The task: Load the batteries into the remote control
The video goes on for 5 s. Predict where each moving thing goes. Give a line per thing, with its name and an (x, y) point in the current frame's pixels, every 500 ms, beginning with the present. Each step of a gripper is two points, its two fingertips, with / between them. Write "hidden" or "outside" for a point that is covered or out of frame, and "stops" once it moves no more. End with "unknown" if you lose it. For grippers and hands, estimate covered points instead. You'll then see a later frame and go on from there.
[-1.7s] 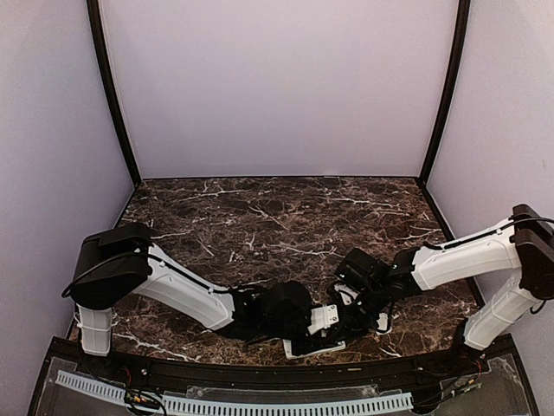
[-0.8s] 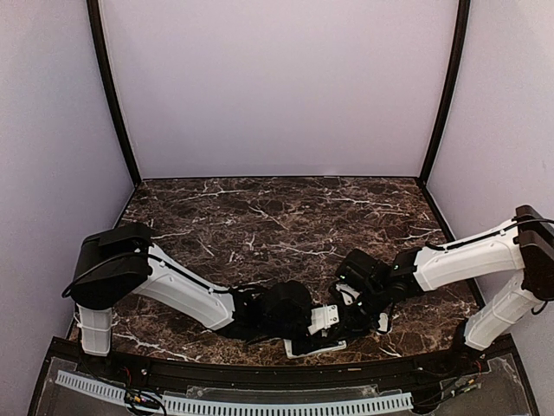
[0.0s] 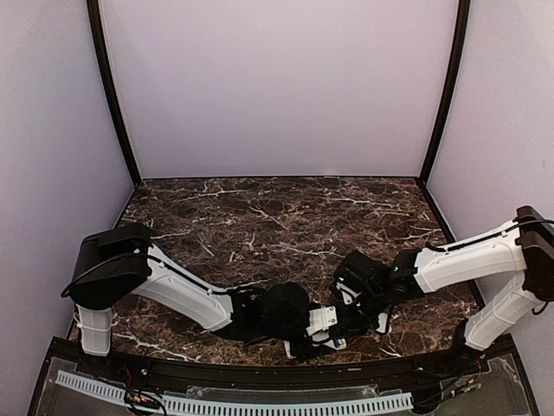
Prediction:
blue battery: (336, 339) (336, 339) (336, 339) (335, 338) (335, 338) (335, 338) (335, 338) (335, 338) (335, 338) (336, 344) (339, 356)
robot's left gripper: (330, 325)/(334, 353) (312, 327)/(316, 357) (304, 328)/(308, 355) (302, 330)/(306, 356) stops

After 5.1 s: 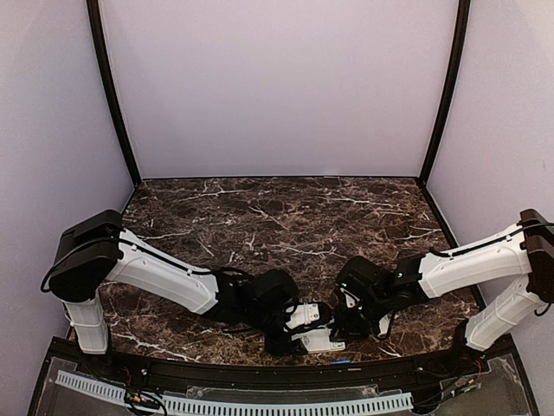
blue battery: (341, 362) (341, 362) (341, 362) hidden hidden hidden hidden (309, 269) (310, 232) (334, 228) (349, 276)
robot's left gripper: (303, 335)/(305, 354) (301, 330)/(305, 349) (295, 324)/(300, 346) (273, 296)/(282, 326) (269, 299)/(279, 329) (269, 300)/(279, 330) (268, 300)/(278, 330) (274, 276)/(282, 308) (291, 234)/(300, 260) (268, 255)/(282, 281) (256, 270)/(271, 295)
robot's right gripper: (331, 338)/(338, 339) (327, 321)/(337, 320) (330, 318)/(333, 302) (333, 362)/(329, 350) (339, 371)/(335, 359) (337, 367)/(335, 361) (332, 362)/(331, 360) (304, 250)/(304, 248) (297, 219)/(297, 217) (338, 224)/(339, 224) (349, 276)/(350, 276)

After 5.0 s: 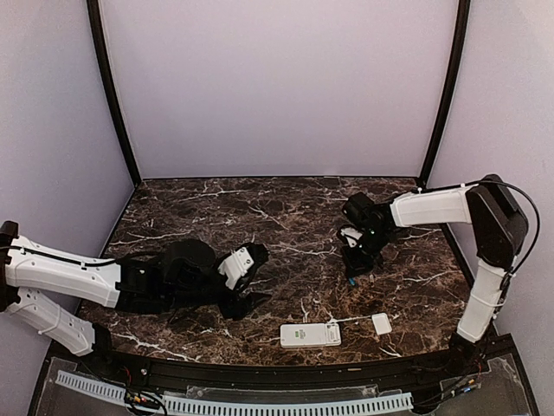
blue battery: (351, 280) (315, 308) hidden (316, 306) (316, 306) (316, 306) (316, 306) (315, 305) stops
robot's left gripper: (255, 272)/(270, 297) (249, 272)/(264, 297) (242, 267)/(260, 295) (238, 258)/(259, 291) (225, 256)/(251, 287) (226, 262)/(250, 294) (229, 266)/(251, 300) (229, 268)/(251, 302) (228, 269)/(250, 303) (229, 271)/(251, 305) (255, 308)/(266, 341)
robot's right gripper: (347, 276)/(348, 276) (306, 307)/(307, 305) (315, 313)/(314, 301) (306, 261)/(318, 233) (311, 252)/(332, 260) (300, 285)/(315, 302) (309, 296)/(322, 312) (312, 298)/(321, 308) (311, 297)/(314, 300) (310, 294)/(312, 294) (307, 299)/(314, 296)

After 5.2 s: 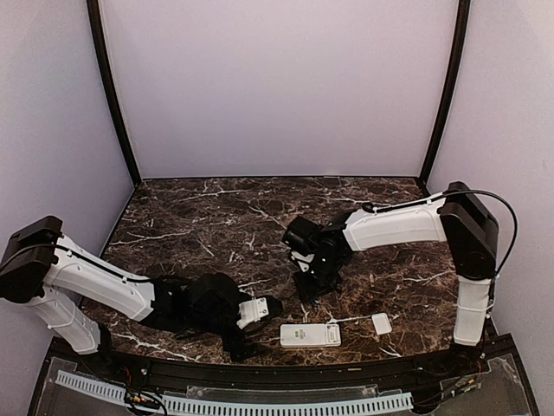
white remote control: (311, 335) (311, 335) (311, 335) (298, 334) (293, 332) stops
blue battery: (314, 302) hidden hidden hidden hidden (319, 332) (316, 330) stops
robot's left gripper: (263, 315)/(270, 351) (283, 319)/(286, 350) (289, 326)/(291, 346) (268, 328)/(274, 346) (264, 327)/(272, 345) (267, 324)/(276, 347) (271, 326)/(278, 345) stops
robot's right gripper: (303, 300)/(315, 295) (303, 301)/(319, 294) (308, 302)/(312, 300) (310, 302)/(312, 302) (321, 299)/(322, 299) (314, 329)/(315, 328) (312, 334)/(314, 334) (309, 327)/(311, 327) (309, 326)/(310, 326) stops

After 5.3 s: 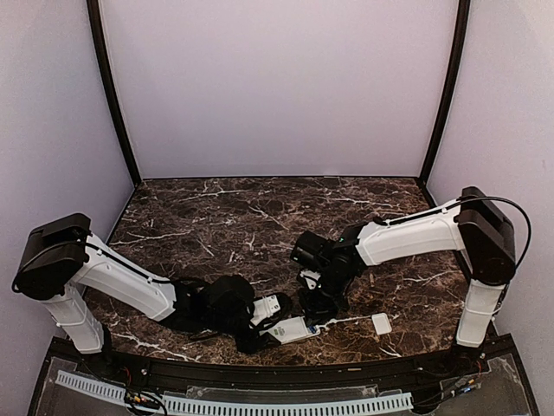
robot's right gripper: (306, 323)/(312, 322) (301, 319)/(309, 318) (306, 321)/(313, 320) (307, 321)/(315, 321) (311, 326)/(315, 326) (312, 327)/(314, 327) (314, 321)/(316, 321) (316, 332)/(317, 332) (312, 328)/(313, 327) stops

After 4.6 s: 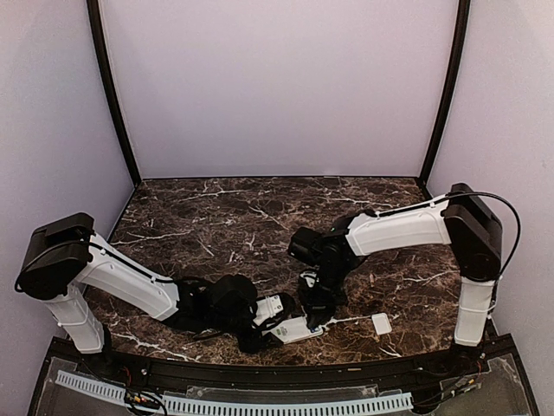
robot's right gripper: (311, 325)/(312, 325) (310, 326)/(312, 326) (308, 325)/(312, 325) (308, 324)/(316, 323) (304, 322)/(315, 320) (316, 319)/(323, 318) (312, 324)/(316, 324) (314, 328)/(314, 328) (314, 328)/(314, 328) (357, 270)/(368, 271) (369, 282)/(381, 282)

